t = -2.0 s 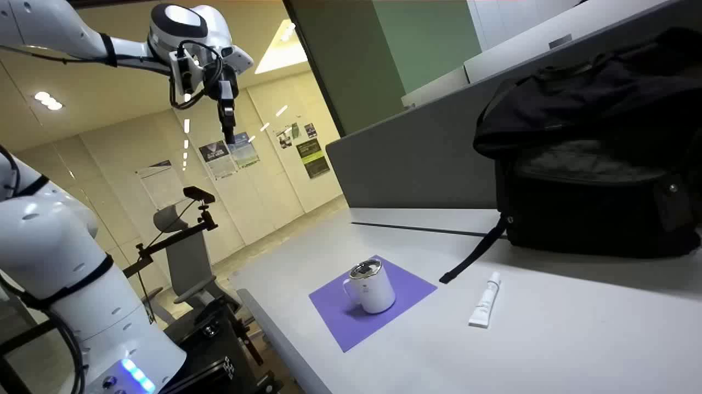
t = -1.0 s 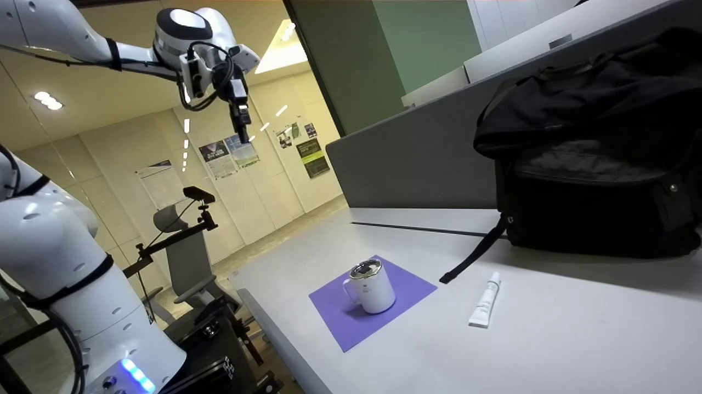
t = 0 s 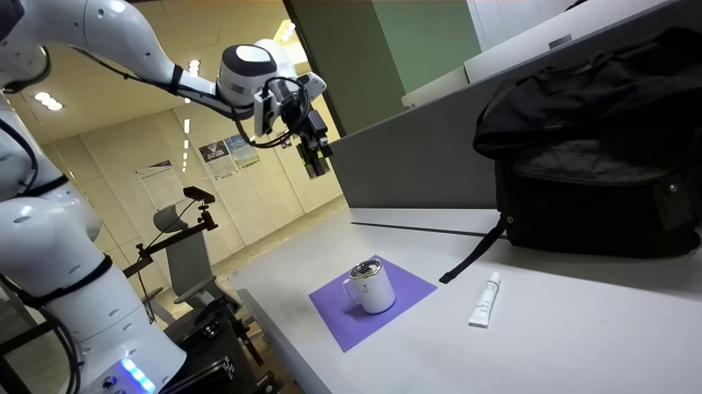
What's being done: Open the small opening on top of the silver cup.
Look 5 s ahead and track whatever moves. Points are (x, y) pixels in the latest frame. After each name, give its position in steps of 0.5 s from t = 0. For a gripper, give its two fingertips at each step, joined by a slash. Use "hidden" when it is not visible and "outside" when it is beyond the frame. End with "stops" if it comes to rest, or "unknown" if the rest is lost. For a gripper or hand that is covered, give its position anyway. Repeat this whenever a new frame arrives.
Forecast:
gripper: (330, 157)/(322, 174) (333, 171)/(322, 187) (353, 223)/(346, 228) (355, 231)/(355, 231) (353, 232)/(353, 232) (353, 232)/(353, 232) (360, 242)/(360, 242) (363, 259)/(362, 259) (364, 262)/(364, 262) stops

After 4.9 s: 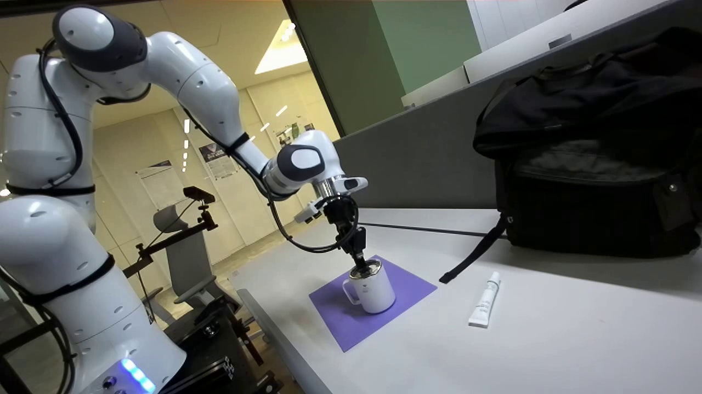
gripper: (363, 267)/(363, 267) (364, 268)/(364, 268) (366, 268)/(366, 268) (368, 267)/(368, 267) (368, 267)/(368, 267) (368, 267)/(368, 267) (366, 264)/(366, 264) (367, 263)/(366, 263) (364, 272)/(364, 272) (362, 243)/(362, 243) (358, 213)/(358, 213)

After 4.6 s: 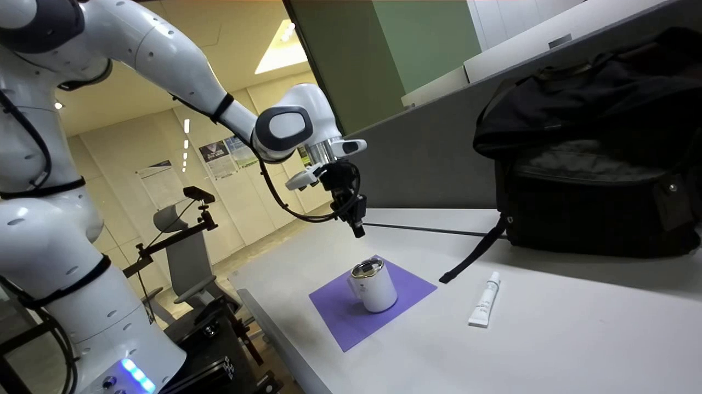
gripper: (362, 237)/(362, 237) (356, 207)/(356, 207) (347, 188)/(347, 188) (348, 201)/(348, 201) (357, 243)/(357, 243) (363, 264)/(363, 264) (365, 266)/(365, 266) (365, 267)/(365, 267) (369, 250)/(369, 250) (347, 192)/(343, 193) (350, 173)/(335, 178)

